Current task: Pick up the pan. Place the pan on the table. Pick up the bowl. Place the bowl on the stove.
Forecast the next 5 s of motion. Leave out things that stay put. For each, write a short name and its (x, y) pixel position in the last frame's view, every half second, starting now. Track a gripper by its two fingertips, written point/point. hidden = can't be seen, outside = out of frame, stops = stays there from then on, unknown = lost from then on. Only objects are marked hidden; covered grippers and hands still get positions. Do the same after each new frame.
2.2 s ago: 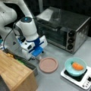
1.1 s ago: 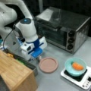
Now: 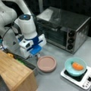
pink pan with grey handle: (45, 63) (45, 60) (48, 56) (50, 52) (48, 50) (50, 57) (51, 63) (52, 69) (55, 76) (58, 83) (61, 89)
robot gripper: (35, 56)/(37, 54) (34, 52)/(37, 51) (37, 49)/(40, 47) (38, 44)/(41, 42) (36, 42)/(39, 40) (37, 47)/(40, 45) (38, 53)/(41, 51) (39, 58)/(42, 56) (41, 66)/(44, 63) (44, 73)/(47, 70) (46, 80)/(49, 78)

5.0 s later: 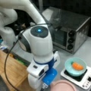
pink pan with grey handle: (61, 89) (62, 89) (61, 89) (60, 89) (59, 89) stops
robot gripper: (46, 80)/(49, 78) (47, 83)/(49, 80) (47, 86)/(50, 83) (46, 87)/(48, 85) (45, 88)/(48, 85) (45, 88)/(47, 85) (42, 89)/(50, 83) (41, 89)/(50, 81) (40, 85)/(49, 78) (40, 83)/(48, 76) (41, 79)/(50, 71)

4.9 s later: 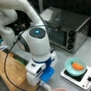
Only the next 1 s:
robot gripper: (41, 80)/(49, 72) (44, 74)/(52, 66) (46, 64)/(55, 56)

